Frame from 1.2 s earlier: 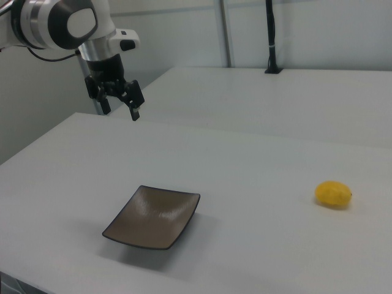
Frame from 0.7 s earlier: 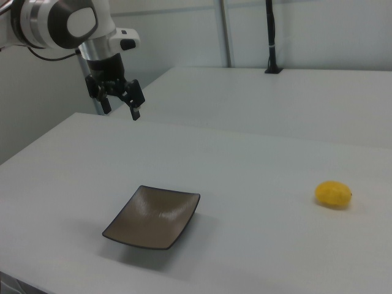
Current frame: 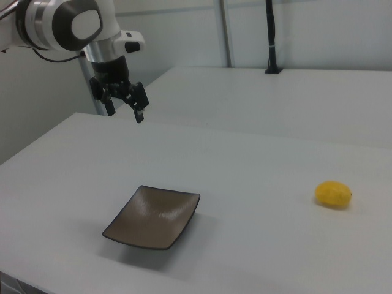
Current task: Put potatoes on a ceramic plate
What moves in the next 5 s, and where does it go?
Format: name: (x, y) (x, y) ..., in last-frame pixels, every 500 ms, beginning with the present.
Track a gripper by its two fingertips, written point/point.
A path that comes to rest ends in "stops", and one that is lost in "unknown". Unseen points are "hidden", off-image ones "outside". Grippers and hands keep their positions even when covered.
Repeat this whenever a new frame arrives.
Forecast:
yellow potato: (333, 194) (333, 194) (333, 194) (333, 194) (333, 194) (333, 194) (333, 194) (333, 193) (334, 193) (334, 193) (328, 167)
gripper: (140, 121)/(114, 115) (154, 124)/(134, 113) (190, 127)/(176, 111) (244, 134)/(234, 114) (291, 141)/(281, 120) (328, 160)/(320, 137) (343, 192)/(335, 168) (344, 203)/(337, 179) (342, 203)/(335, 179) (340, 201)/(334, 183) (335, 175)/(327, 158)

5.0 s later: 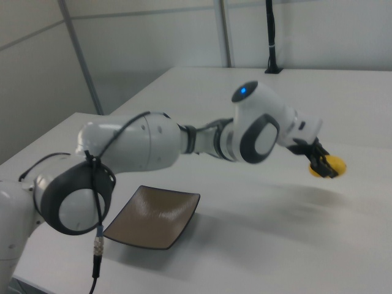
yellow potato: (328, 167) (263, 134) (201, 125) (142, 151) (145, 173) (149, 195) (152, 215) (153, 218) stops
gripper: (334, 174)/(327, 157) (287, 130)/(278, 115) (197, 122)/(183, 113) (155, 153)/(135, 149) (156, 186)/(134, 183) (160, 207)/(139, 204) (165, 211)/(140, 207) (167, 169)/(140, 165) (154, 128)/(126, 123) (154, 116)/(126, 111) (153, 115)/(125, 110)

